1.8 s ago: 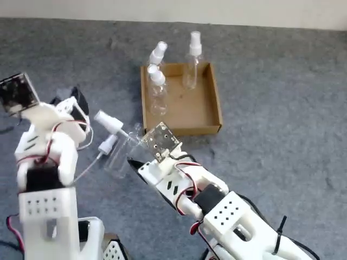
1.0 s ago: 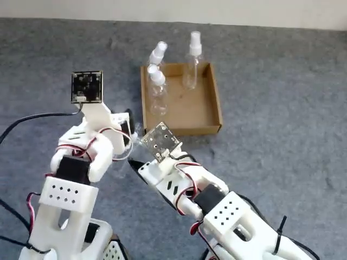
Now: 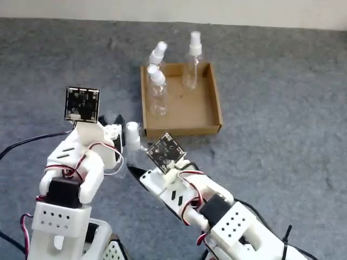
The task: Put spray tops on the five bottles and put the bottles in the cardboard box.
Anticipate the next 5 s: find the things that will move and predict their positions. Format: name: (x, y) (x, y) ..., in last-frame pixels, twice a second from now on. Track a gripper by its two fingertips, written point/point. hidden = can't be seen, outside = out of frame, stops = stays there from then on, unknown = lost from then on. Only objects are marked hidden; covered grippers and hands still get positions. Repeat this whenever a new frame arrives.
clear plastic bottle: (142, 160) (143, 160) (143, 160) (149, 157) (151, 154) (164, 141) (167, 122) (159, 104) (153, 104) (167, 107) (194, 95)
white spray top: (133, 137) (132, 137) (131, 138) (133, 136) (135, 133) (159, 115) (166, 94) (157, 75) (151, 74) (170, 79) (199, 70)
left gripper: (103, 115)/(120, 114) (106, 113)/(123, 112) (109, 111)/(125, 111) (115, 115)/(127, 115) (117, 117)/(133, 118) (113, 120)/(130, 122) (112, 121)/(130, 122) (119, 122)/(143, 127) (126, 124)/(156, 137) (126, 124)/(157, 138) (124, 123)/(156, 134)
right gripper: (127, 165)/(151, 148) (128, 165)/(151, 148) (129, 165)/(152, 148) (132, 162)/(155, 145) (134, 159)/(157, 143) (152, 145)/(176, 131) (154, 125)/(181, 114) (145, 107)/(172, 97) (137, 107)/(165, 96) (153, 107)/(181, 98) (182, 91)/(207, 86)

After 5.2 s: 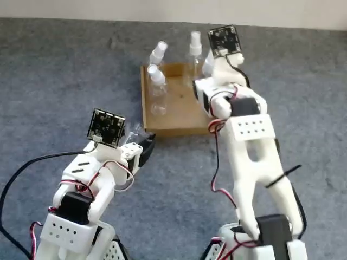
clear plastic bottle: (205, 88) (198, 88) (195, 91) (194, 88) (193, 90) (192, 91) (192, 91) (195, 92) hidden hidden hidden
white spray top: (210, 63) (202, 66) (198, 67) (197, 64) (196, 66) (194, 67) (195, 67) (198, 66) hidden hidden hidden
left gripper: (124, 123)/(156, 134) (125, 123)/(156, 135) (125, 123)/(156, 135) (125, 123)/(156, 135) (125, 123)/(156, 135) (125, 123)/(156, 135) (125, 123)/(156, 135) (124, 123)/(155, 135) (122, 123)/(153, 134) (95, 120)/(124, 129) (52, 116)/(78, 121)
right gripper: (194, 82)/(216, 79) (187, 83)/(209, 80) (182, 84)/(205, 81) (181, 80)/(204, 77) (180, 82)/(204, 79) (178, 83)/(203, 80) (179, 84)/(204, 80) (180, 84)/(209, 80) (178, 86)/(208, 81) (163, 101)/(193, 98) (139, 124)/(167, 124)

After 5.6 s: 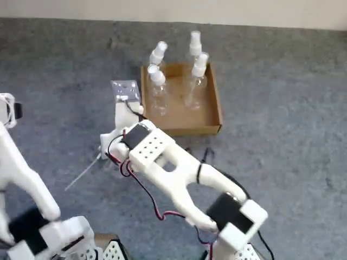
clear plastic bottle: hidden hidden hidden (182, 149) (213, 159) (244, 168) (264, 174) (266, 175) (268, 171) (271, 159) (275, 147)
left gripper: (0, 111)/(22, 112) (5, 116)/(32, 117) (16, 118)/(43, 120) (41, 124)/(67, 128) (66, 130)/(87, 136) (91, 136)/(108, 144) (103, 139)/(115, 147) (94, 137)/(104, 143) (89, 133)/(98, 139) (89, 127)/(99, 132) (89, 121)/(100, 126)
right gripper: (110, 151)/(136, 156) (110, 152)/(130, 158) (130, 153)/(149, 151) (176, 158)/(196, 148) (205, 171)/(226, 161) (235, 184)/(256, 174) (254, 191)/(274, 182) (255, 192)/(276, 182) (257, 186)/(278, 177) (259, 171)/(280, 164) (262, 156)/(283, 151)

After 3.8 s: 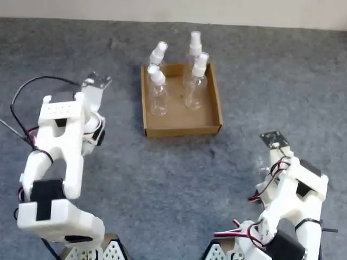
clear plastic bottle: (267, 175) (270, 164) (273, 152) (258, 148) (213, 155) (169, 163) (143, 166) (144, 165) (149, 157) (151, 155) (154, 157)
white spray top: hidden hidden hidden hidden hidden hidden (98, 97) (121, 118) (134, 132) (137, 134) (144, 137)
left gripper: (88, 136)/(98, 141) (89, 130)/(98, 135) (89, 123)/(99, 128) (88, 115)/(99, 118) (84, 102)/(97, 101) (80, 89)/(95, 84) (87, 87)/(101, 79) (112, 108)/(128, 105) (123, 122)/(141, 123) (126, 125)/(145, 126) (134, 129)/(153, 133)
right gripper: (256, 192)/(277, 183) (258, 177)/(279, 169) (261, 162)/(282, 156) (244, 155)/(265, 149) (199, 159)/(220, 150) (154, 164)/(174, 152) (127, 166)/(147, 153) (127, 167)/(149, 152) (135, 161)/(159, 145) (138, 160)/(162, 144) (139, 160)/(162, 141)

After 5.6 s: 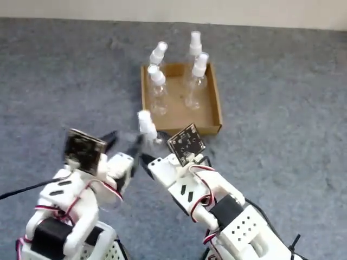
clear plastic bottle: (157, 152) (179, 133) (164, 118) (168, 104) (186, 91) (186, 98) (181, 111) (181, 114) hidden hidden hidden
white spray top: (147, 125) (175, 107) (158, 91) (165, 79) (190, 69) (190, 78) (183, 91) (182, 94) stops
left gripper: (117, 131)/(143, 134) (95, 120)/(124, 119) (119, 123)/(152, 140) (123, 124)/(155, 142) (113, 122)/(142, 130) (110, 119)/(130, 124) (109, 117)/(120, 118) (108, 116)/(118, 117) stops
right gripper: (140, 153)/(164, 133) (160, 126)/(189, 112) (144, 114)/(174, 103) (150, 98)/(179, 90) (170, 79)/(197, 75) (170, 86)/(196, 82) (167, 100)/(191, 95) (166, 103)/(190, 99) (161, 105)/(191, 99) (161, 105)/(191, 99) (168, 108)/(199, 101)

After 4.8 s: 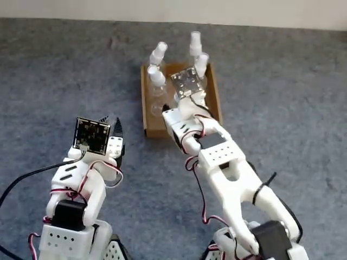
left gripper: (108, 116)/(118, 117) (107, 115)/(116, 117) (97, 131)/(106, 132) (88, 147)/(96, 147) (84, 158)/(92, 158) (81, 168)/(89, 169) (79, 177)/(87, 177) stops
right gripper: (164, 105)/(195, 98) (174, 113)/(205, 105) (191, 145)/(214, 138) (208, 178)/(222, 172) (212, 184)/(224, 179) (214, 185)/(225, 179) stops

